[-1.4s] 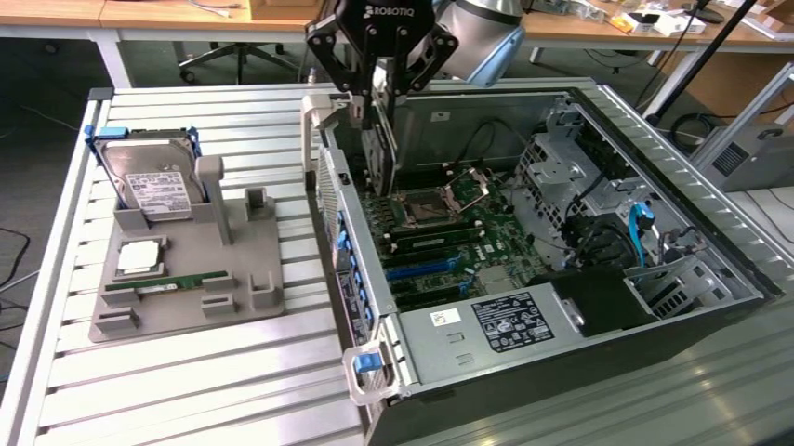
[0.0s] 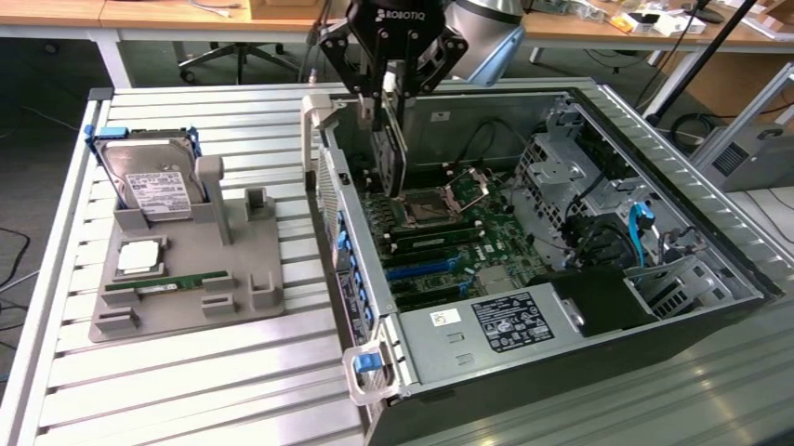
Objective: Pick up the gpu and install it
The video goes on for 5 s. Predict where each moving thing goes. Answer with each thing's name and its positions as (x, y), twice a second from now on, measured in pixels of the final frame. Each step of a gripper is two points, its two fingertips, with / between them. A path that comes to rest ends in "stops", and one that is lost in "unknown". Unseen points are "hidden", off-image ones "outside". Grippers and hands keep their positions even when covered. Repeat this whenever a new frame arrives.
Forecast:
graphics card: (387, 145) (390, 147) (393, 149) (396, 151) (399, 153) (403, 155) (407, 158) (411, 161) (416, 164) (419, 166) (423, 168)
gripper: (392, 122)/(376, 123) (396, 124)/(380, 125) (399, 127)/(383, 127) (401, 130)/(385, 130) (404, 132)/(388, 132) (407, 134)/(391, 135) (411, 137)/(395, 137) (416, 139)/(400, 140) (420, 142)/(405, 142) (423, 144)/(408, 145) (426, 146)/(411, 146)

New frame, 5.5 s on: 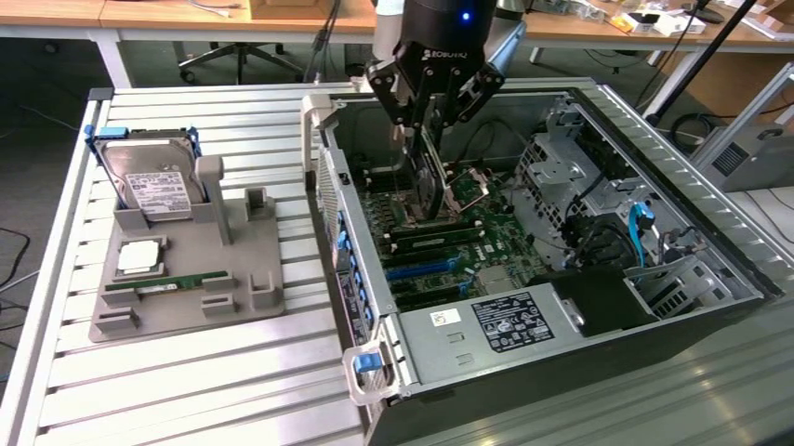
gripper: (429, 148)/(414, 148) (432, 150)/(417, 151) (434, 151)/(419, 152) (435, 153)/(420, 154) (435, 155)/(420, 156) (435, 156)/(420, 157) stops

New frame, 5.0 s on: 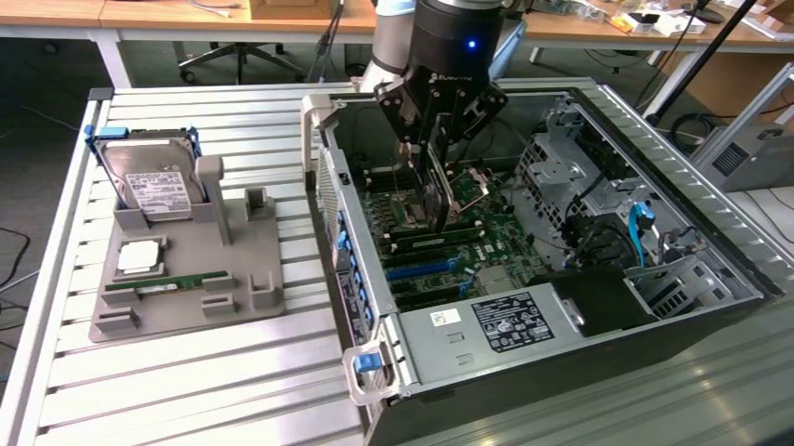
graphics card: (429, 183) (429, 185) (429, 186) (429, 187) (429, 189) (429, 190) (430, 191) (432, 193) (437, 195) (443, 196) (448, 195)
gripper: (435, 163)/(420, 163) (435, 164)/(420, 165) (435, 165)/(420, 166) (435, 166)/(420, 167) (435, 168)/(420, 169) (435, 169)/(420, 170) (435, 171)/(421, 172) (437, 172)/(423, 173) (441, 173)/(426, 174) (446, 174)/(432, 175) (451, 173)/(438, 174)

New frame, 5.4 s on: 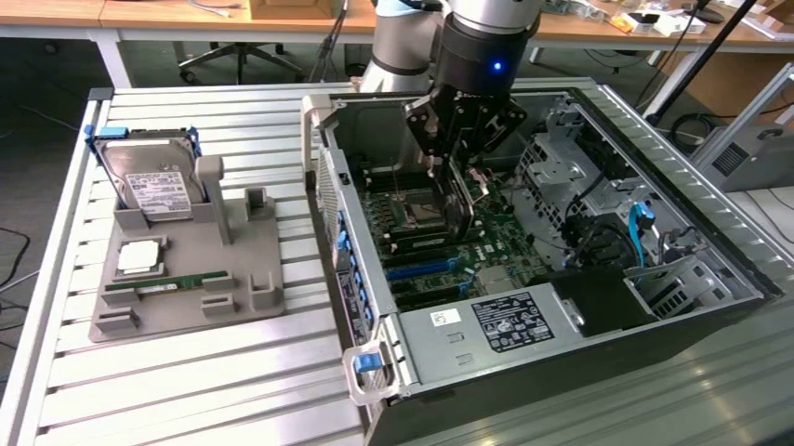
graphics card: (452, 195) (458, 194) (464, 193) (470, 192) (475, 191) (481, 191) stops
gripper: (455, 173)/(441, 174) (461, 172)/(448, 173) (466, 172)/(452, 173) (474, 171)/(460, 172) (480, 171)/(467, 172) (487, 170)/(474, 171) stops

